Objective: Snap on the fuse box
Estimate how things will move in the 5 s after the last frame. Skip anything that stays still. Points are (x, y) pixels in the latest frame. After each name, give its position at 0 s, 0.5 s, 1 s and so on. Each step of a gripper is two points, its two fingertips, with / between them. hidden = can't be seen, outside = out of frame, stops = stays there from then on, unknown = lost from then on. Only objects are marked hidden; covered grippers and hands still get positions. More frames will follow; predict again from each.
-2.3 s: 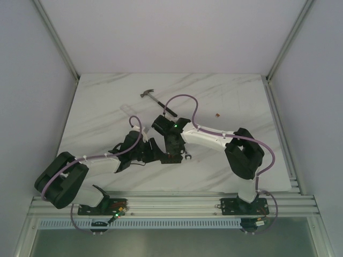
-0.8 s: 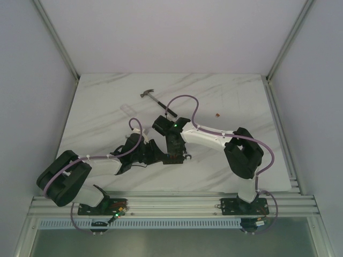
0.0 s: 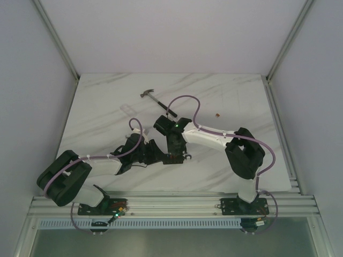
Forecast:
small orange fuse: (218, 115) (218, 115) (218, 115) (218, 115) (218, 115) hidden (218, 115) (217, 121) (216, 133) (217, 144) (218, 144)
robot's left gripper: (163, 159)/(167, 157) (163, 159)/(167, 157) (163, 159)/(167, 157) (157, 160)/(162, 157) (150, 159)/(159, 155) (147, 156)/(158, 153) (144, 157)/(158, 152) stops
robot's right gripper: (175, 156)/(176, 156) (175, 157)/(176, 157) (175, 157)/(176, 157) (174, 156)/(174, 155) (170, 149)/(177, 147) (210, 119)/(219, 120) (216, 113)/(223, 114) (218, 116)/(221, 117) (213, 132)/(217, 132) (215, 142)/(221, 143) (215, 144)/(222, 144)

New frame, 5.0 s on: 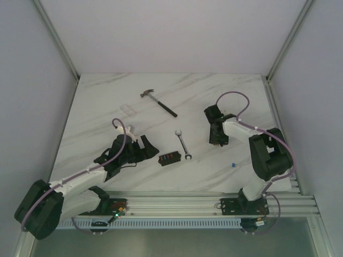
small orange fuse: (218, 144) (218, 143) (218, 143) (218, 142) (209, 139) (197, 135) (191, 134) hidden hidden (189, 132) (188, 130)
robot's left gripper: (145, 154)/(158, 150) (145, 154)/(158, 150) (145, 154)/(158, 150) (146, 155)/(159, 151) (153, 152)/(165, 150) (170, 141)/(179, 143) (186, 132)/(190, 134) (189, 133)/(191, 134) (191, 134)/(191, 134) (189, 133)/(189, 133) (187, 130)/(187, 130)
robot's right gripper: (215, 144)/(222, 144) (215, 142)/(221, 143) (215, 142)/(220, 143) (216, 142)/(220, 142) (209, 138)/(213, 138) (194, 129)/(198, 129) (190, 130)/(194, 131) (189, 130)/(193, 131) (190, 131)/(193, 132) (198, 129)/(210, 130) (197, 132)/(210, 128)

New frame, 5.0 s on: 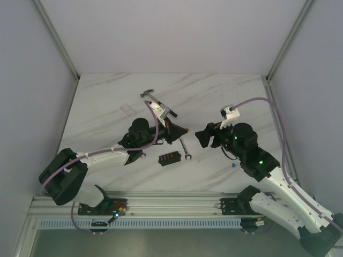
small orange fuse: (188, 130) (182, 132) (176, 138) (175, 141) (179, 145) (180, 147) (180, 147) (180, 144) hidden hidden hidden
robot's left gripper: (187, 130)/(187, 130) (180, 133)/(180, 133) (175, 139)/(175, 139) (175, 142)/(175, 142) (179, 145)/(179, 145) (180, 147)/(180, 147) (181, 148)/(181, 148) (171, 142)/(174, 147) (153, 148)/(162, 149) (153, 156)/(161, 155) (157, 157)/(163, 156)
robot's right gripper: (196, 133)/(209, 129) (188, 135)/(199, 129) (182, 139)/(190, 130) (179, 144)/(183, 134) (179, 145)/(180, 141) (179, 147)/(179, 145) (180, 148)/(180, 147) (181, 143)/(181, 143) (183, 142)/(184, 142) (176, 150)/(176, 150) (175, 152)/(175, 151)

